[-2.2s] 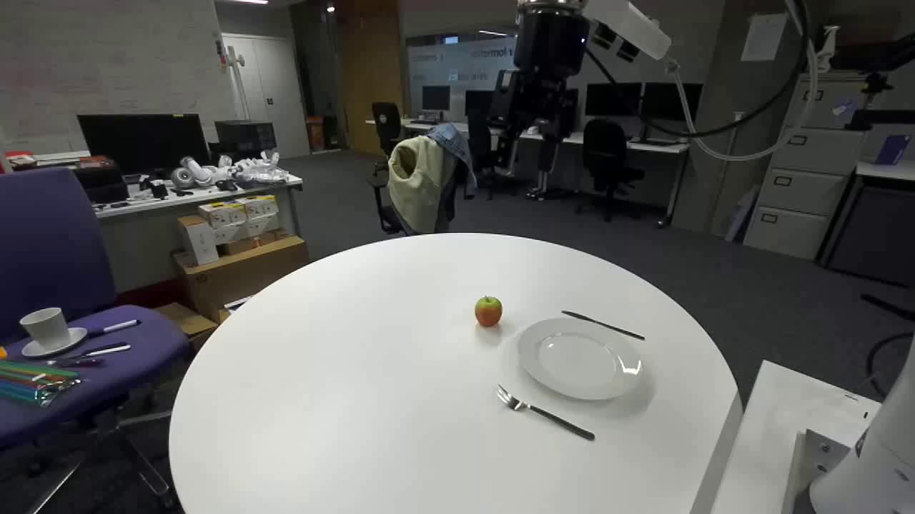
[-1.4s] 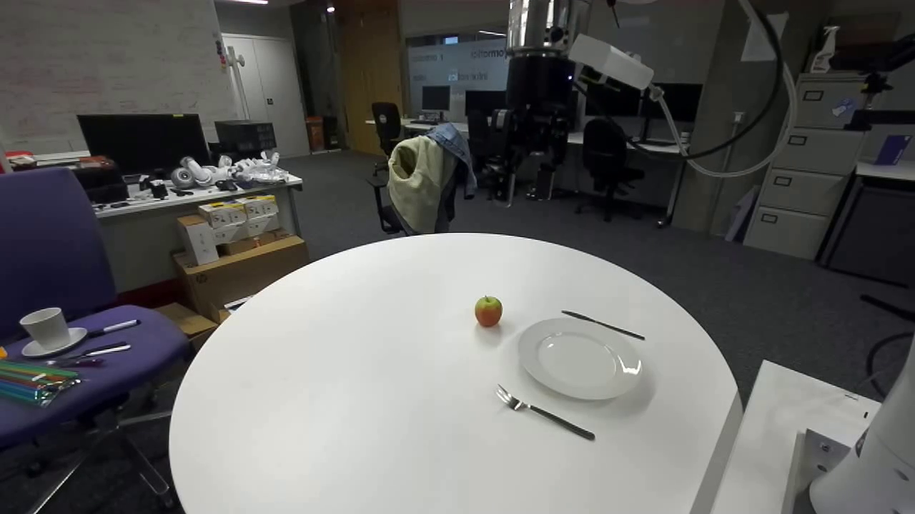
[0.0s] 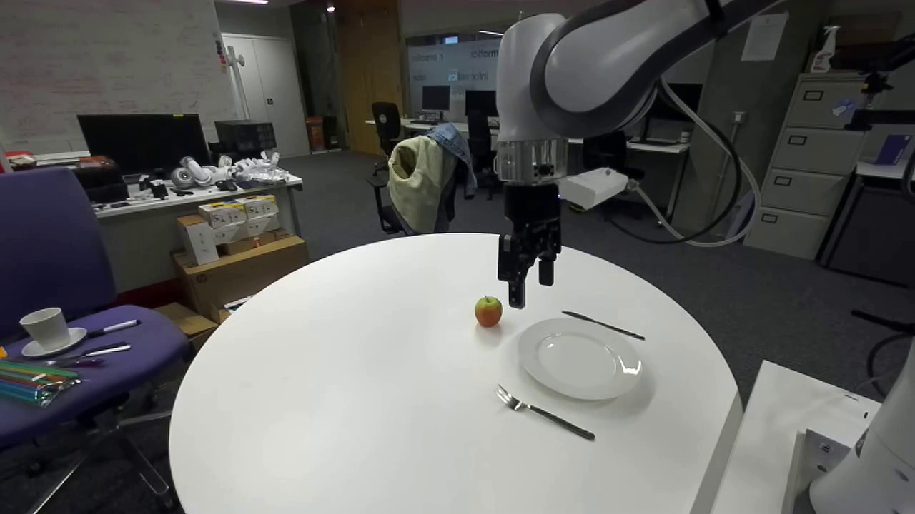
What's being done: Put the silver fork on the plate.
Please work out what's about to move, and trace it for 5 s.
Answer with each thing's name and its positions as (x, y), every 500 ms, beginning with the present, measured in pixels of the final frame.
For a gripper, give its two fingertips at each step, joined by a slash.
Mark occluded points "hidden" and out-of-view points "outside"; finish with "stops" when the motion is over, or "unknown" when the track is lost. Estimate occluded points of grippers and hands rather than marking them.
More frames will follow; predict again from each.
gripper: (544, 284)/(518, 306) (551, 310)/(526, 334) (562, 354)/(538, 383) (553, 373)/(529, 402) (555, 383)/(532, 412) (558, 384)/(535, 414) (565, 393)/(543, 424) (565, 396)/(542, 428) (563, 403)/(541, 435) stops

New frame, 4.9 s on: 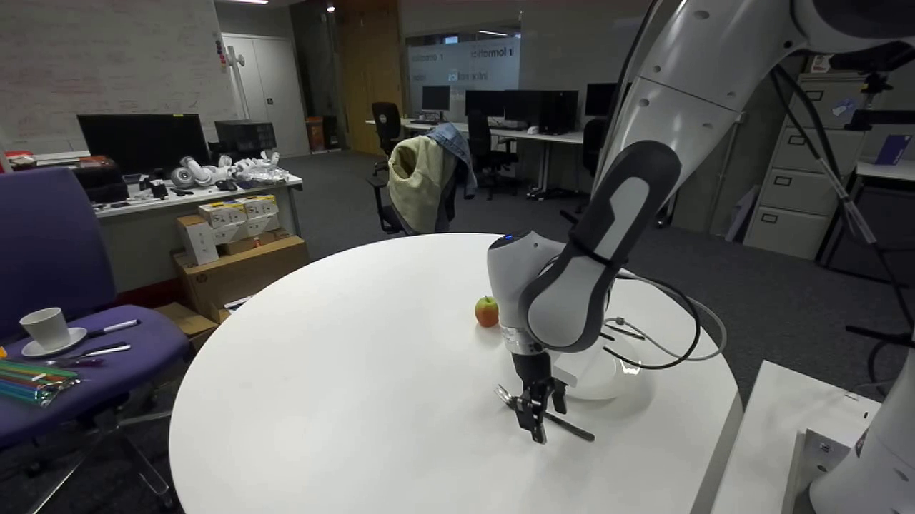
silver fork: (545, 413) (545, 413) (545, 413) (545, 413) (543, 414) (541, 411) (538, 406) (545, 397) (558, 384) (581, 372) (603, 361)
gripper: (559, 412)/(541, 440) (563, 405)/(541, 437) (563, 414)/(548, 437) (559, 417)/(550, 430) (555, 420)/(552, 425) (555, 419)/(552, 424) (553, 414)/(549, 419) (552, 407)/(548, 412) (568, 392)/(565, 397) (595, 379)/(591, 383) (619, 365)/(616, 369)

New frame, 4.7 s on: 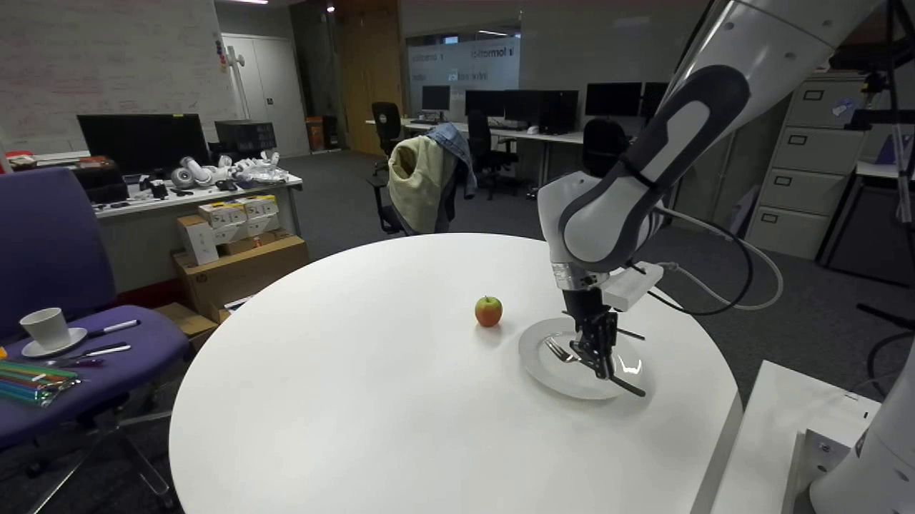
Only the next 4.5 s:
silver fork: (593, 367) (612, 356) (607, 353) (600, 350) (587, 352) (574, 359) stops
gripper: (607, 373)/(603, 377) (627, 359)/(624, 363) (631, 360)/(628, 364) (619, 356)/(616, 360) (602, 354)/(599, 357) (586, 364)/(583, 367) (583, 366)/(580, 370) (582, 365)/(578, 372) (584, 354)/(569, 372) (572, 339)/(548, 359)

